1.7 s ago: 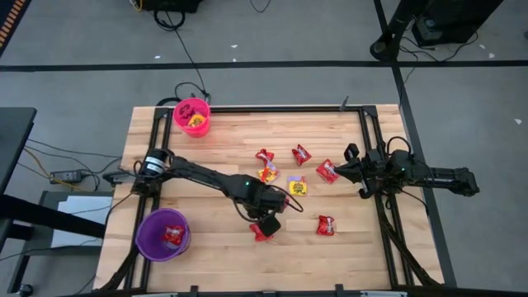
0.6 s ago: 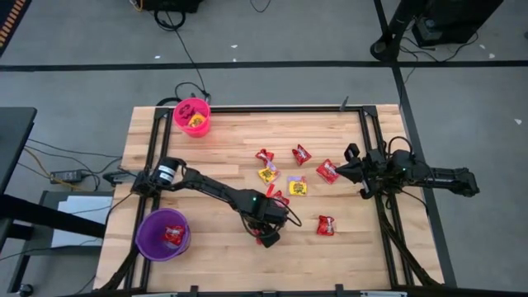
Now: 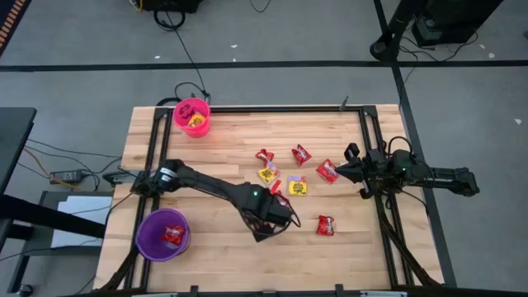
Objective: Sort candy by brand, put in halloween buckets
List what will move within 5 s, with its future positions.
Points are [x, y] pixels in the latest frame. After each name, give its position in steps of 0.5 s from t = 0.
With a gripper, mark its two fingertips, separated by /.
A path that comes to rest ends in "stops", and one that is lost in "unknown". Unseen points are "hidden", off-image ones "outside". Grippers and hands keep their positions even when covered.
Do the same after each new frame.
red candy packet: hidden hidden hidden [188, 216] [175, 233] [171, 237] stops
robot's left gripper: [253, 212]/[253, 212] [246, 178]/[246, 178] [197, 193]/[197, 193] [173, 221]/[173, 221] [152, 228]/[152, 228] [152, 228]/[157, 231] [173, 196]/[182, 200] [185, 139]/[194, 144] [186, 127]/[195, 133] stops
robot's right gripper: [336, 170]/[335, 169] [336, 164]/[336, 163] [324, 162]/[324, 161] [319, 167]/[319, 166] [319, 166]/[318, 165] [319, 167]/[319, 166] [311, 164]/[311, 162] [277, 150]/[278, 144] [263, 155]/[265, 147] stops

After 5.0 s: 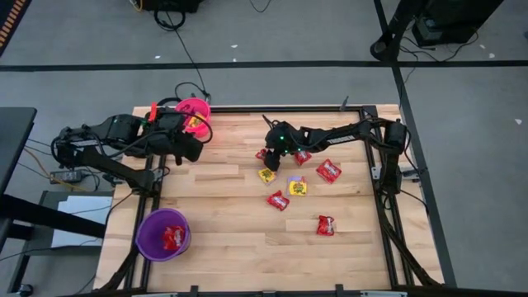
red candy packet: [265, 156] [264, 157] [265, 159] [254, 170] [235, 189] [217, 208] [196, 216] [193, 167] [193, 148] stops
robot's left gripper: [185, 126]/[195, 133] [186, 126]/[195, 133] [185, 126]/[195, 133] [185, 126]/[195, 133] [185, 126]/[195, 133] [185, 127]/[195, 134] [180, 134]/[188, 141] [176, 134]/[180, 141] [179, 136]/[183, 142] [192, 139]/[196, 145] [195, 143]/[198, 147]
robot's right gripper: [261, 155]/[265, 148] [260, 157]/[264, 150] [261, 157]/[263, 155] [255, 149]/[255, 149] [232, 174]/[232, 174] [211, 209]/[211, 209] [192, 215]/[192, 215] [189, 165]/[189, 165] [190, 143]/[190, 143] [190, 139]/[190, 139] [190, 138]/[189, 138]

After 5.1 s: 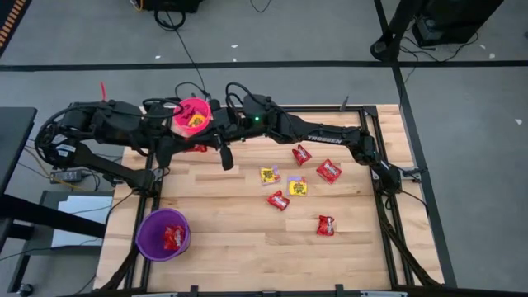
red candy packet: [195, 146] [196, 147] [200, 147] [179, 159] [175, 186] [171, 217] [168, 229] stops
robot's left gripper: [195, 144]/[197, 147] [196, 145]/[196, 146] [196, 147]/[197, 147] [182, 158]/[182, 158] [173, 191]/[173, 192] [165, 218]/[165, 218] [161, 228]/[161, 229] [164, 220]/[170, 227] [204, 160]/[211, 167] [233, 135]/[238, 142] [244, 134]/[250, 141]
robot's right gripper: [189, 138]/[189, 138] [190, 142]/[189, 136] [195, 139]/[192, 126] [223, 106]/[216, 95] [255, 95]/[251, 84] [283, 121]/[280, 108] [284, 127]/[282, 115] [284, 123]/[282, 111] [321, 92]/[326, 81] [317, 108]/[322, 98] [299, 137]/[304, 131]

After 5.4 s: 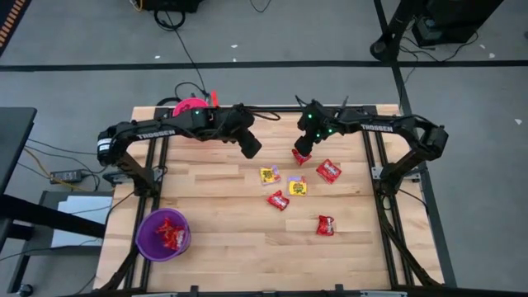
red candy packet: [301, 154] [301, 154] [299, 154] [296, 137] [301, 109] [302, 97] [289, 98] [289, 100] [288, 101] [288, 105] [287, 106]
robot's left gripper: [248, 131]/[254, 137] [248, 130]/[254, 136] [248, 130]/[254, 136] [254, 124]/[259, 130] [276, 94]/[278, 96] [282, 98]/[284, 99] [284, 96]/[285, 97] [284, 96]/[285, 97] [285, 97]/[285, 97] [285, 99]/[285, 99] [285, 101]/[285, 101]
robot's right gripper: [296, 147]/[301, 141] [296, 152]/[302, 147] [294, 156]/[298, 152] [288, 147]/[288, 147] [309, 93]/[309, 93] [300, 95]/[300, 95] [284, 96]/[284, 96] [283, 98]/[283, 98] [284, 98]/[284, 98] [287, 105]/[284, 100] [297, 101]/[293, 95]

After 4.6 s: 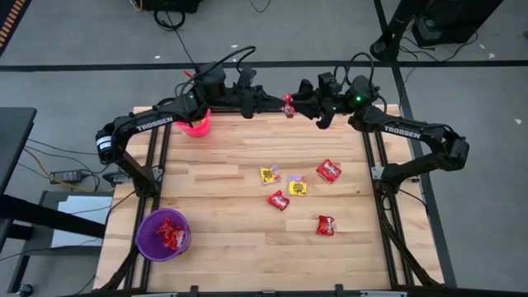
red candy packet: [288, 106] [287, 106] [230, 114] [204, 161] [177, 208] [172, 227] [173, 235] stops
robot's left gripper: [285, 100]/[285, 100] [284, 102]/[284, 103] [229, 111]/[230, 112] [184, 164]/[185, 165] [173, 206]/[174, 207] [163, 227]/[163, 227] [151, 226]/[159, 229] [185, 183]/[193, 186] [215, 151]/[222, 156] [248, 155]/[252, 162] [262, 165]/[265, 173]
robot's right gripper: [288, 106]/[284, 101] [300, 97]/[295, 91] [307, 87]/[304, 83] [302, 93]/[300, 89] [300, 96]/[298, 92] [301, 97]/[298, 92] [301, 97]/[298, 93] [313, 102]/[314, 98] [317, 131]/[320, 126] [316, 147]/[319, 142] [315, 148]/[318, 142]

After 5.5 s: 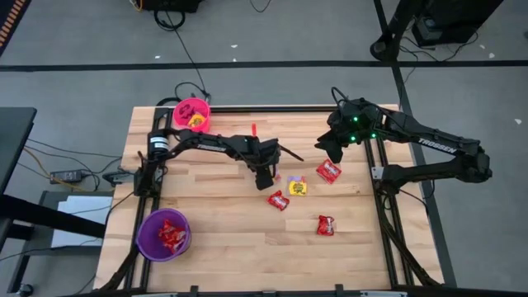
yellow candy packet: [270, 176] [260, 156] [251, 137] [231, 123] [197, 117] [190, 117] [190, 119] hidden [191, 116] stops
robot's left gripper: [265, 168]/[267, 176] [268, 172]/[269, 174] [264, 151]/[264, 151] [227, 106]/[227, 106] [191, 106]/[191, 106] [185, 108]/[187, 109] [193, 108]/[198, 111] [227, 129]/[232, 133] [255, 145]/[259, 149] [258, 149]/[262, 152] [258, 149]/[262, 153]
robot's right gripper: [314, 147]/[317, 141] [313, 146]/[316, 140] [313, 146]/[315, 140] [312, 146]/[314, 140] [309, 141]/[311, 135] [309, 140]/[311, 135] [309, 140]/[311, 135] [310, 149]/[313, 144] [304, 172]/[308, 168] [294, 188]/[298, 182] [292, 190]/[293, 188]

